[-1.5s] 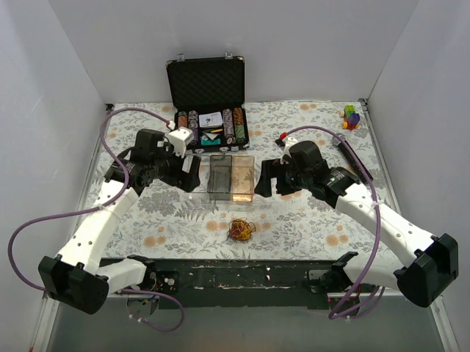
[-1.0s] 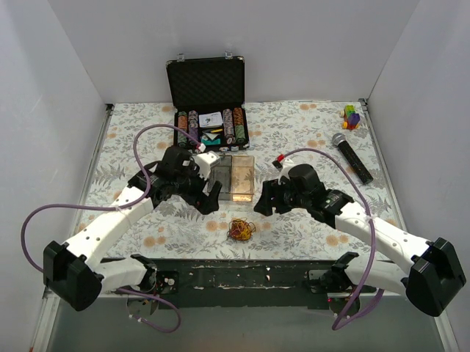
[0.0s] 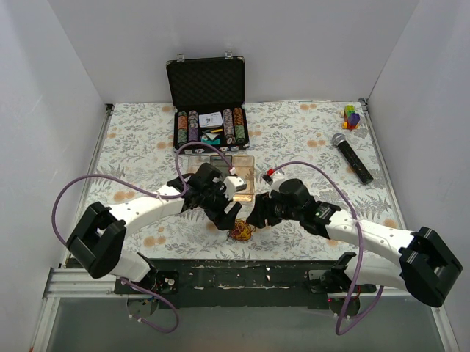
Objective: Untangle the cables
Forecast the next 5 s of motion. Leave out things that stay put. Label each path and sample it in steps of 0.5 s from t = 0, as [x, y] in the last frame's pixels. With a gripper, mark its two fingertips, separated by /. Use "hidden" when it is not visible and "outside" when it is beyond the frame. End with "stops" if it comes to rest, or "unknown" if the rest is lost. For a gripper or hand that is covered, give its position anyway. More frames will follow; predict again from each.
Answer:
tangled bundle of yellow, pink and dark cables: [241, 230] [239, 231] [238, 232] [231, 225] [228, 228] [225, 227] stops
robot's left gripper: [224, 214]/[234, 228] [230, 218]/[236, 226] [234, 223]/[235, 224] [234, 219]/[234, 220] [230, 222]/[233, 225] [226, 223]/[228, 225] [217, 216]/[228, 231] [204, 218]/[213, 232] [206, 216]/[214, 226] [213, 218]/[215, 221] [213, 220]/[213, 221]
robot's right gripper: [246, 220]/[257, 216] [243, 222]/[253, 218] [242, 228]/[249, 224] [244, 230]/[246, 230] [248, 228]/[255, 224] [240, 234]/[250, 228] [231, 226]/[241, 219] [226, 225]/[236, 218] [223, 226]/[230, 222] [225, 227]/[227, 225] [228, 228]/[231, 226]

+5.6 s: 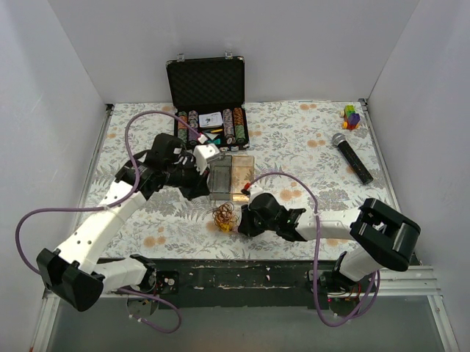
tangled bundle of yellow, pink and dark cables: [225, 218] [231, 213] [232, 220] [228, 224] [228, 225] [229, 225] [232, 221] [236, 221] [232, 220] stops
robot's left gripper: [209, 192]/[210, 193] [209, 181]/[210, 182] [213, 186]/[214, 187] [213, 180]/[214, 181] [212, 181]/[213, 182] [195, 143]/[196, 145] [140, 78]/[143, 80] [127, 41]/[130, 42] outside [145, 74]/[148, 76] [197, 111]/[199, 112]
robot's right gripper: [238, 229]/[239, 228] [251, 222]/[252, 222] [246, 217]/[258, 211] [222, 228]/[233, 218] [210, 219]/[218, 213] [222, 230]/[228, 225] [226, 233]/[233, 228] [231, 232]/[236, 229] [244, 237]/[248, 235] [250, 237]/[259, 232] [237, 222]/[245, 216]

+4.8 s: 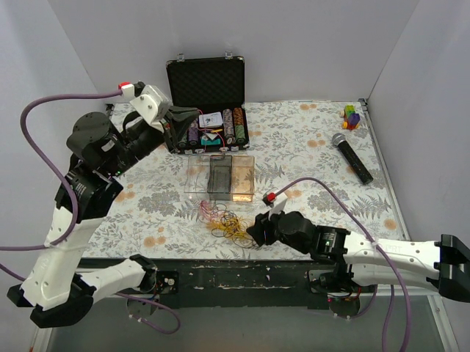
tangled bundle of yellow, pink and dark cables: [229, 221] [231, 225] [233, 227] [235, 227] [237, 228] [238, 230] [240, 232] stops
robot's left gripper: [198, 109]/[199, 111] [185, 107]/[187, 109] [178, 112]/[179, 114] [167, 109]/[169, 111] [125, 87]/[127, 88] [120, 69]/[123, 70] [106, 55]/[110, 57] [187, 158]/[192, 164] [214, 195]/[220, 218] [230, 211]/[232, 232] [233, 223]/[233, 228]
robot's right gripper: [246, 229]/[255, 223] [217, 214]/[225, 207] [206, 214]/[211, 209] [217, 218]/[217, 218] [236, 228]/[236, 228] [241, 230]/[241, 230] [252, 236]/[252, 236] stops

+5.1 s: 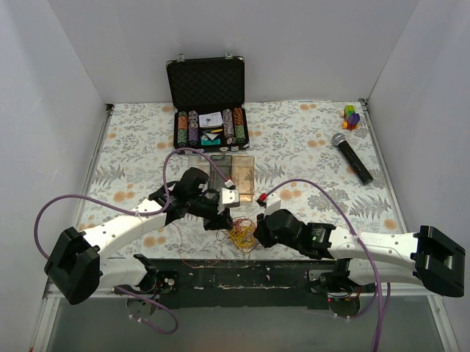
tangled bundle of yellow, pink and dark cables: [239, 234] [237, 233] [237, 233] [237, 233] [236, 232] [236, 232] [235, 232] [236, 230] [238, 234] [244, 241] [246, 244]
robot's left gripper: [232, 224]/[232, 228] [228, 221]/[228, 223] [229, 217]/[230, 219] [234, 215]/[235, 216] [234, 214]/[234, 216] [233, 213]/[233, 214] [233, 213]/[234, 215] [234, 213]/[235, 214] [234, 209]/[234, 211] [217, 192]/[218, 194] [230, 206]/[232, 225]
robot's right gripper: [254, 233]/[254, 233] [253, 233]/[255, 232] [250, 218]/[257, 214] [238, 211]/[243, 208] [242, 212]/[247, 208] [237, 225]/[244, 220] [234, 225]/[242, 220] [232, 217]/[237, 215] [242, 219]/[242, 219] [265, 238]/[265, 238] [258, 233]/[258, 233]

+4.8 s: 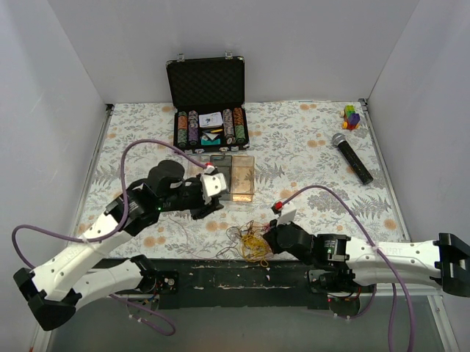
tangled bundle of yellow, pink and dark cables: [248, 243] [242, 247] [239, 247] [239, 245] [245, 240] [248, 235] [247, 231] [246, 228] [246, 229] [245, 230] [241, 230]
robot's left gripper: [221, 196]/[224, 207] [235, 210]/[236, 230] [240, 219]/[239, 234] [241, 223]/[241, 225] [237, 219]/[237, 220] [229, 219]/[229, 221] [216, 221]/[216, 223] [214, 225]/[214, 226] [215, 220]/[215, 222] [214, 220]/[214, 221] [212, 217]/[212, 219]
robot's right gripper: [264, 235]/[264, 235] [244, 234]/[244, 234] [239, 231]/[239, 231] [238, 229]/[238, 229] [251, 226]/[251, 226] [265, 221]/[265, 221] [279, 208]/[286, 206] [269, 209]/[277, 206] [240, 220]/[247, 214] [229, 214]/[234, 209] [235, 215]/[235, 215]

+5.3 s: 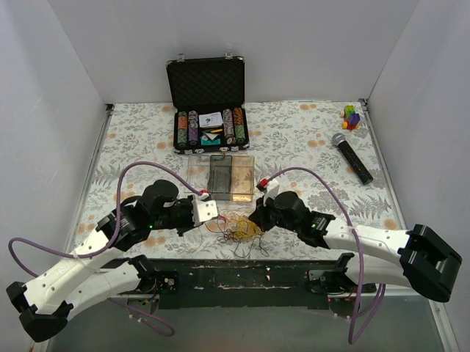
tangled bundle of yellow, pink and dark cables: [239, 230] [237, 231] [235, 234] [242, 233] [255, 232] [256, 232] [253, 229] [248, 226] [242, 222] [235, 216] [232, 210]
robot's left gripper: [207, 218]/[207, 220] [206, 214]/[207, 221] [202, 211]/[206, 228] [192, 226]/[195, 246] [208, 216]/[214, 236] [222, 215]/[224, 222] [226, 202]/[227, 203] [216, 186]/[217, 188] [191, 170]/[192, 172] [150, 140]/[151, 141] [146, 137]/[148, 138]
robot's right gripper: [249, 217]/[249, 217] [250, 218]/[256, 214] [230, 229]/[236, 223] [255, 232]/[258, 230] [268, 236]/[272, 235] [269, 236]/[272, 235] [268, 236]/[271, 235] [260, 234]/[260, 234] [257, 234]/[257, 234] [257, 234]/[257, 234] [266, 236]/[266, 236]

